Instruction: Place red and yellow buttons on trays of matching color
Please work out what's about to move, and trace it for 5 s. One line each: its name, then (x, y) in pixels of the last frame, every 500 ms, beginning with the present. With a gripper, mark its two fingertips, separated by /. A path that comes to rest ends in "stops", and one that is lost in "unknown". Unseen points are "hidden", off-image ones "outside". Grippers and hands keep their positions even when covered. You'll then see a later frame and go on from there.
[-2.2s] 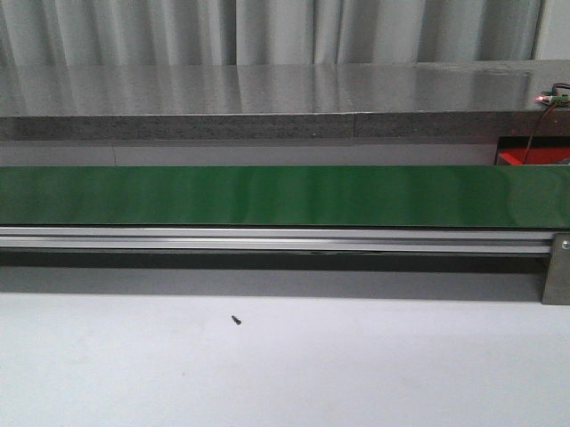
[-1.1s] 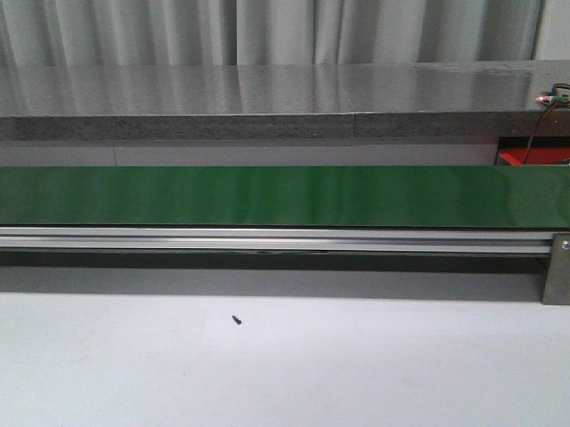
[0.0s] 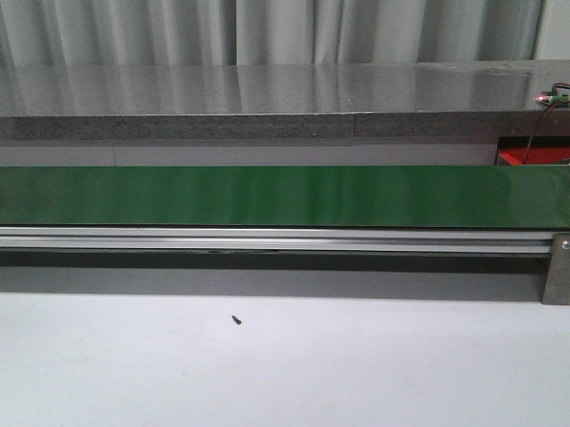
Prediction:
red push button: hidden hidden (7, 181) (14, 172) (26, 167) (44, 167) (64, 167) (85, 167) (106, 167) (127, 167) (149, 167)

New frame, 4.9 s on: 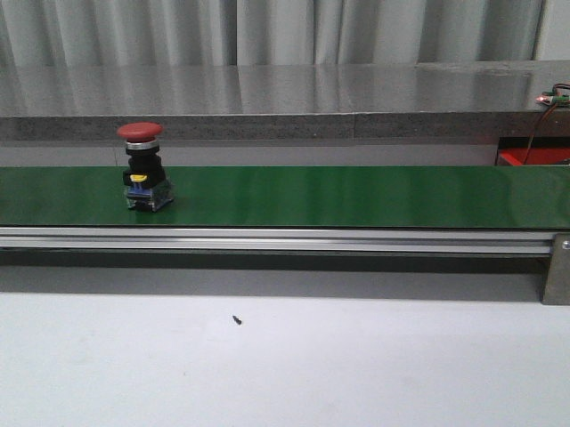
red push button: (145, 167) (166, 167) (187, 167) (209, 167) (232, 167) (253, 167) (273, 166) (305, 123) (491, 49) hidden hidden
yellow push button: hidden (2, 189) (5, 174) (16, 171) (33, 169) (55, 169) (77, 169) (102, 169) (124, 169) (142, 169) (161, 169)
robot's right gripper: outside outside (411, 11)/(458, 24) (284, 9)/(334, 25) (231, 90)/(280, 101) (247, 147)/(292, 149) (253, 160)/(283, 161) (284, 119)/(314, 120) (472, 36)/(503, 40) outside outside

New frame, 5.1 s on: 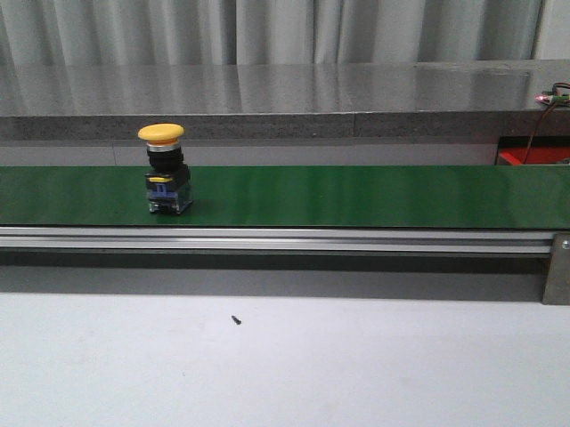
yellow push button: (166, 169) (188, 169) (209, 169) (232, 169) (258, 169) (283, 169) (309, 169) (332, 169) (354, 169) (376, 169) (392, 165)
robot's right gripper: outside outside outside outside outside (543, 67)/outside (458, 86)/(515, 91) (389, 94)/(448, 108) (369, 100)/(428, 118) (358, 143)/(414, 157) (368, 171)/(399, 178)

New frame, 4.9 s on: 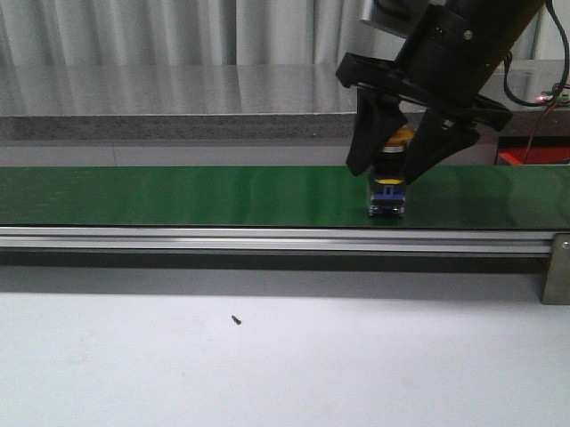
yellow push button: (389, 170) (405, 145) (552, 93) hidden hidden hidden hidden hidden hidden hidden hidden
robot's right gripper: (363, 171)/(404, 180) (380, 145)/(411, 151) (539, 81)/outside outside outside outside outside outside outside outside outside

